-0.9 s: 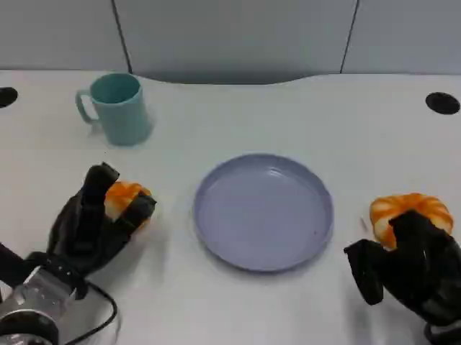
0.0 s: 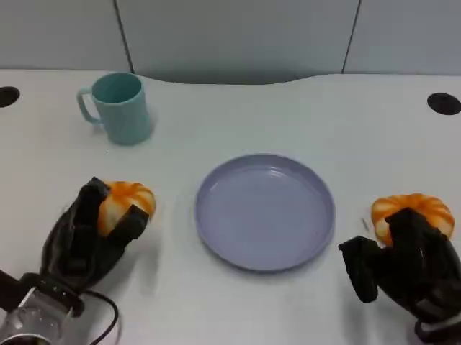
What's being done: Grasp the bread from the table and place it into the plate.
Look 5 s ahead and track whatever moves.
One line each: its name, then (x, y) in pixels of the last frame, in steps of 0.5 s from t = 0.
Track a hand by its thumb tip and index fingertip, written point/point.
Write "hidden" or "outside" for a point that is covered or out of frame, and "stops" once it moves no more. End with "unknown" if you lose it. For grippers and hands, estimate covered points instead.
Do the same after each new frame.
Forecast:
orange striped bread roll: (114, 211) (114, 211) (114, 211) (112, 217) (106, 224) (105, 214) (109, 194) (116, 174) (138, 140) (181, 122) (245, 158)
left robot hand: (141, 213)/(103, 186) (139, 170)/(137, 118) (146, 174)/(145, 105) (148, 197)/(140, 143) (139, 209)/(130, 173) (137, 200)/(130, 168) (141, 178)/(141, 149) (151, 159)/(155, 135) (181, 132)/(185, 123) (224, 120)/(225, 108) (286, 157)/(293, 147)
right robot hand: (368, 298)/(393, 217) (365, 291)/(393, 211) (362, 289)/(392, 210) (361, 294)/(391, 214) (362, 299)/(391, 218) (362, 299)/(391, 218) (361, 297)/(390, 217) (360, 295)/(388, 216) (356, 291)/(384, 212) (353, 287)/(382, 211) (351, 288)/(381, 220)

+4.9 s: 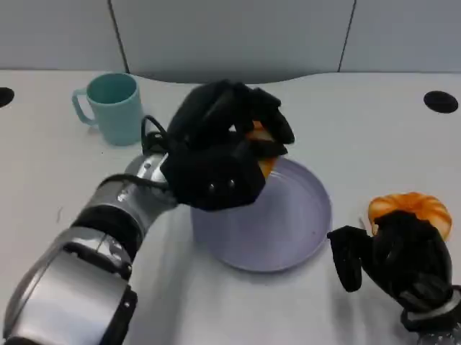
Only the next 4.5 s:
orange striped bread roll: (243, 151) (254, 185) (260, 186) (280, 196) (296, 210) (292, 211) stops
left robot hand: (284, 150)/(291, 139) (293, 185)/(303, 176) (292, 181)/(306, 165) (283, 182)/(298, 156) (249, 178)/(269, 138) (241, 170)/(260, 122) (199, 151)/(216, 102) (181, 173)/(184, 125) (172, 206)/(159, 158) (162, 239)/(133, 192)
right robot hand: (352, 288)/(381, 219) (348, 288)/(379, 224) (350, 292)/(380, 229) (351, 295)/(378, 228) (350, 289)/(376, 222) (348, 287)/(375, 222) (346, 290)/(369, 221) (353, 296)/(374, 227) (361, 302)/(382, 234) (370, 308)/(390, 241)

